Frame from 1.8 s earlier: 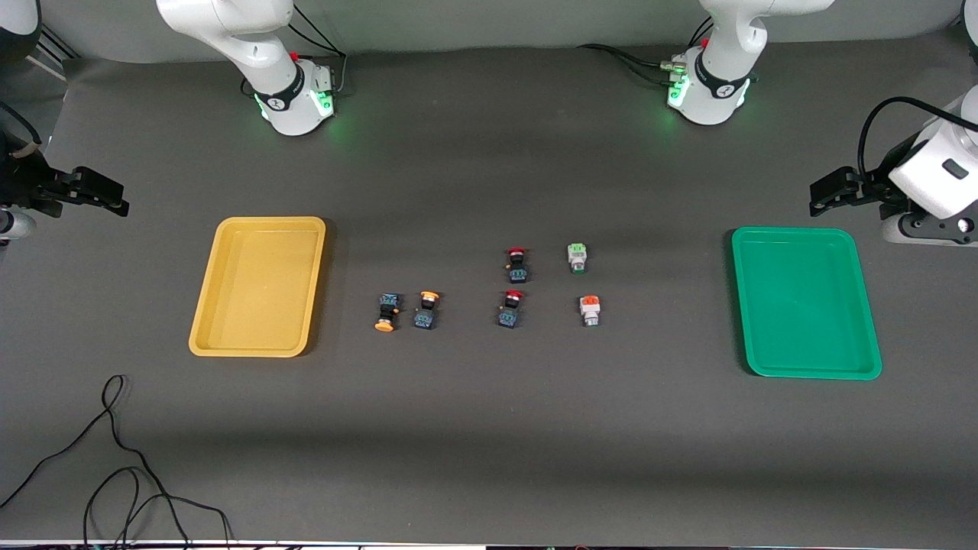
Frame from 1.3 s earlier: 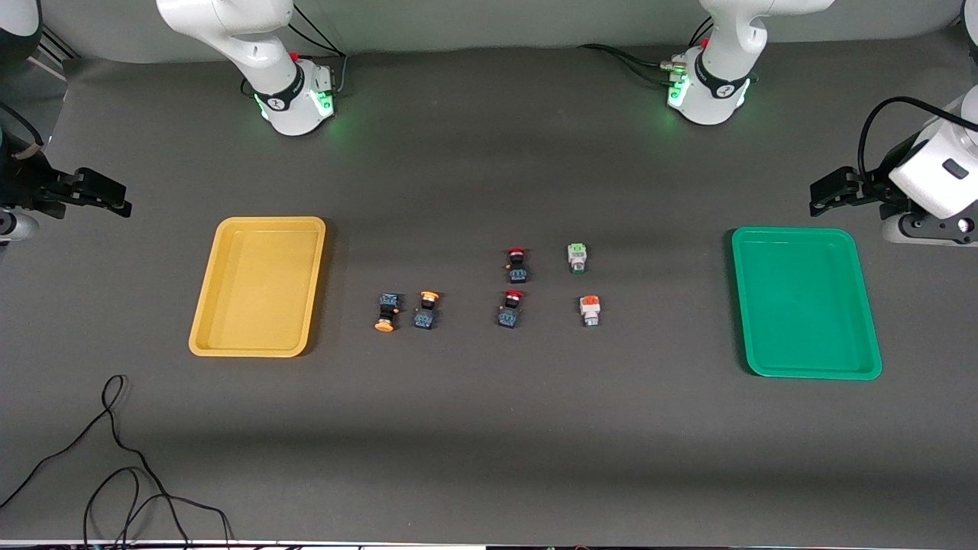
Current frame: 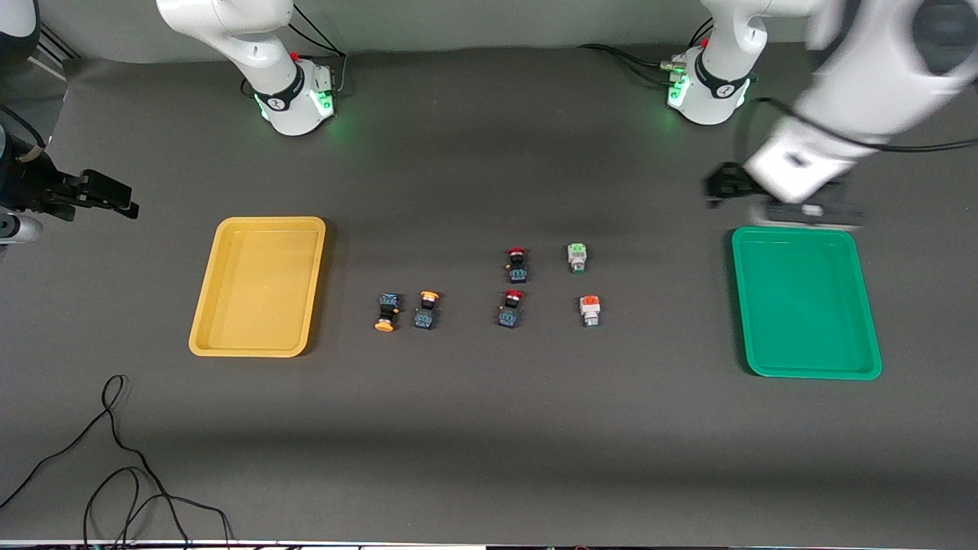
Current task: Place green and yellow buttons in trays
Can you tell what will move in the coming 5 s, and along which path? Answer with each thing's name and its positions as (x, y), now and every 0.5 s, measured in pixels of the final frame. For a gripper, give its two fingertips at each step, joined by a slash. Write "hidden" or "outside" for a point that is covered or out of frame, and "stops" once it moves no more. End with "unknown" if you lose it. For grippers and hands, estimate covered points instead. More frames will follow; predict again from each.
white button with green top: (576, 257) (576, 257) (576, 257) hidden hidden hidden hidden (801, 289) (775, 306) stops
black button with yellow cap: (388, 312) (388, 312) (388, 312) (388, 312) (388, 312) (388, 312) (388, 312) (388, 312) (379, 309) (319, 284) (264, 276)
robot's left gripper: (711, 204)/(767, 207) (577, 203)/(626, 201) (568, 241)/(611, 239) (559, 263)/(598, 262) (567, 263)/(584, 262) (598, 274)/(617, 271) (731, 271)/(753, 267) (804, 295)/(824, 296) (764, 312)/(787, 313) (814, 304)/(866, 306) (707, 320)/(755, 321)
robot's right gripper: (76, 216)/(135, 213) (75, 215)/(134, 213) (74, 215)/(132, 213) (68, 214)/(125, 213) (164, 218)/(218, 220) (286, 272)/(332, 279) (352, 294)/(391, 300) (368, 313)/(404, 318) (379, 318)/(393, 320) (312, 287)/(326, 290) (235, 286)/(249, 286)

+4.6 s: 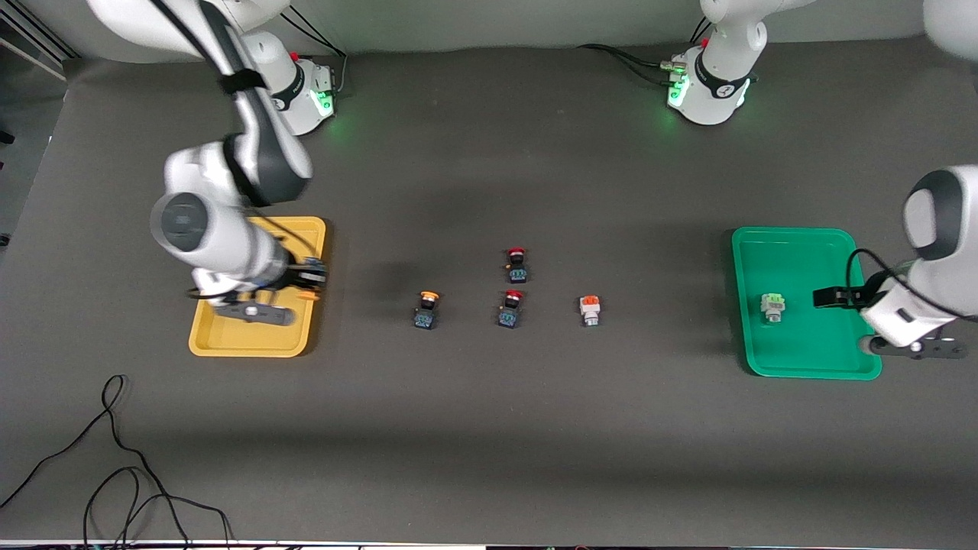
white button with orange top: (590, 310) (590, 310) hidden hidden hidden hidden (808, 284) (898, 289) (879, 300) (834, 312) (830, 313)
black button with yellow cap: (310, 280) (258, 276) (258, 277) (276, 280) (283, 283) (286, 284) hidden (286, 284) (286, 284) (286, 284) hidden
black button with yellow cap: (426, 310) (426, 310) (426, 310) (426, 310) (426, 310) (426, 310) (426, 310) (426, 310) (428, 311) (429, 312) (358, 296)
robot's left gripper: (819, 303)/(871, 304) (687, 322)/(735, 322) (585, 308)/(631, 309) (576, 313)/(616, 313) (578, 311)/(602, 310) (606, 307)/(625, 304) (746, 288)/(769, 284) (904, 283)/(928, 282) (835, 312)/(853, 313) (828, 318)/(865, 319) (913, 278)/(970, 278)
robot's right gripper: (300, 285)/(315, 287) (236, 286)/(250, 286) (255, 286)/(268, 286) (267, 287)/(281, 286) (275, 290)/(292, 288) (268, 290)/(302, 288) (318, 292)/(355, 295) (377, 308)/(414, 315) (399, 315)/(434, 322) (417, 321)/(434, 325) (377, 311)/(395, 315)

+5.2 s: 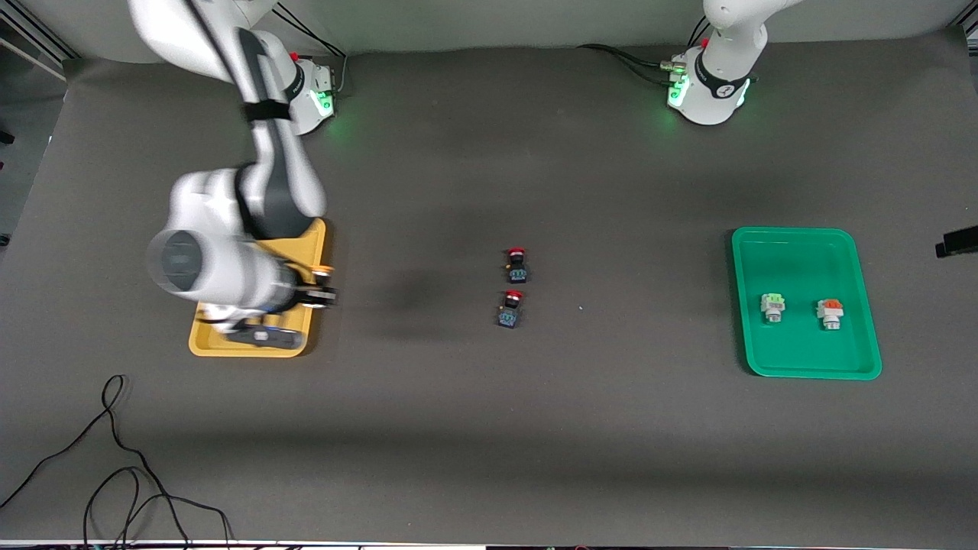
black button with yellow cap: (319, 287) (246, 282) (240, 284) (251, 286) stops
robot's left gripper: (941, 252)/outside (858, 231)/(923, 232) (808, 216)/(871, 218) (810, 210)/(873, 212) (806, 207)/(870, 209) (811, 204)/(875, 207) stops
robot's right gripper: (314, 298)/(332, 301) (228, 289)/(245, 287) (241, 295)/(256, 292) (233, 301)/(264, 294) (174, 287)/(211, 280) (96, 248)/(143, 242) (16, 217)/(79, 214) (56, 225)/(116, 232) (68, 226)/(118, 245) (76, 234)/(122, 258) (77, 222)/(123, 243)

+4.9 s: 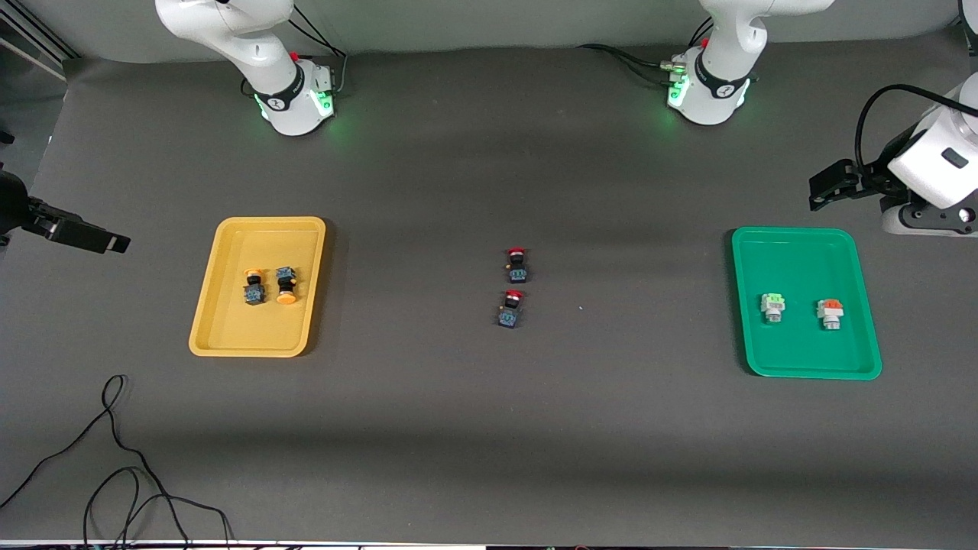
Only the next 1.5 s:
robot's right gripper: (79, 224)/(126, 245) (52, 208)/(103, 220) (55, 202)/(110, 203) (71, 203)/(127, 200)

